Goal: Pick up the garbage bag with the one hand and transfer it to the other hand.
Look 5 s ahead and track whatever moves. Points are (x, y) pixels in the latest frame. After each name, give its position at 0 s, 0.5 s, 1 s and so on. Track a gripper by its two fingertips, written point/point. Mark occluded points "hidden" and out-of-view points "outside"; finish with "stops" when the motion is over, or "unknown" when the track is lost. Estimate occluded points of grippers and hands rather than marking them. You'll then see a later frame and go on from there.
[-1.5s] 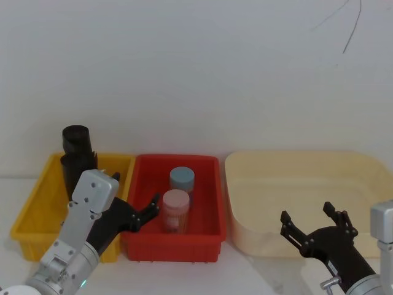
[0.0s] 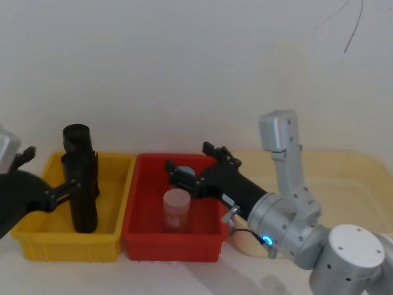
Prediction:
robot's left gripper: (38, 149)/(82, 173) (25, 163)/(68, 183) (30, 154)/(71, 169) (46, 150)/(84, 160) (59, 152)/(95, 161) (58, 152)/(94, 161) (58, 152)/(93, 161) (57, 152)/(93, 161) (57, 152)/(93, 161) (62, 153)/(89, 160) (66, 154)/(85, 159)
robot's right gripper: (164, 163)/(201, 145) (146, 169)/(182, 150) (144, 176)/(179, 156) (147, 181)/(181, 162) (149, 181)/(182, 163) (156, 181)/(188, 163) (159, 193)/(190, 175) (158, 201)/(187, 181) (159, 205)/(187, 185) (161, 204)/(184, 188) (163, 203)/(182, 190)

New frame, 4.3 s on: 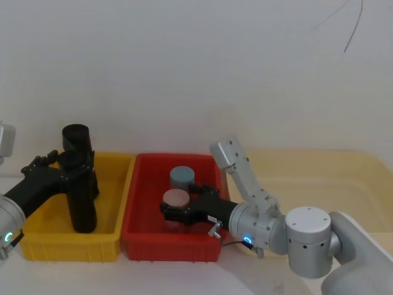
black garbage bag roll: (79, 192) (77, 191) (77, 191) (77, 191) (77, 167) (87, 103) (133, 55) (189, 47) (218, 65) (247, 83) (260, 92)
pink-lidded toothpick jar: (176, 211) (177, 210) (177, 210) (177, 210) (179, 192) (198, 143) (247, 116) (293, 124) (303, 151) (312, 177) (316, 190)
robot's left gripper: (59, 152)/(92, 161) (65, 154)/(85, 159) (66, 154)/(85, 159) (66, 154)/(85, 159) (65, 129)/(85, 134) (74, 64)/(96, 72) (122, 8)/(142, 19) (194, 6)/(211, 17) (245, 38)/(260, 49) (258, 50)/(272, 60) (261, 53)/(275, 63)
robot's right gripper: (159, 206)/(187, 186) (163, 203)/(182, 189) (163, 203)/(182, 190) (163, 203)/(182, 190) (165, 184)/(184, 171) (186, 132)/(208, 120) (236, 102)/(260, 92) (288, 113)/(312, 106) (306, 135)/(334, 129) (300, 140)/(336, 131) (274, 131)/(309, 117)

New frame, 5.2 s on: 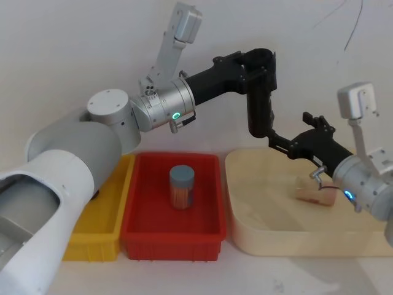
black garbage bag roll: (260, 93) (260, 93) (261, 93) (261, 93) (261, 93) (259, 94) (257, 95) (257, 96) (268, 98) (295, 116) (303, 184)
pink-lidded toothpick jar: (316, 191) (316, 193) (317, 190) (316, 191) (316, 192) (316, 192) (316, 192) (316, 192) (316, 192) (319, 196) (328, 213)
robot's left gripper: (261, 53)/(275, 64) (261, 53)/(276, 64) (262, 54)/(276, 65) (261, 54)/(276, 65) (261, 54)/(276, 65) (261, 54)/(276, 65) (261, 54)/(276, 65) (259, 52)/(278, 66) (255, 50)/(282, 69) stops
robot's right gripper: (267, 129)/(301, 114) (259, 121)/(293, 105) (251, 119)/(283, 102) (246, 116)/(278, 98) (236, 117)/(267, 98) (234, 115)/(259, 99) (237, 112)/(253, 102) (237, 112)/(252, 102) (249, 113)/(265, 104) (281, 120)/(302, 111) (315, 132)/(352, 122)

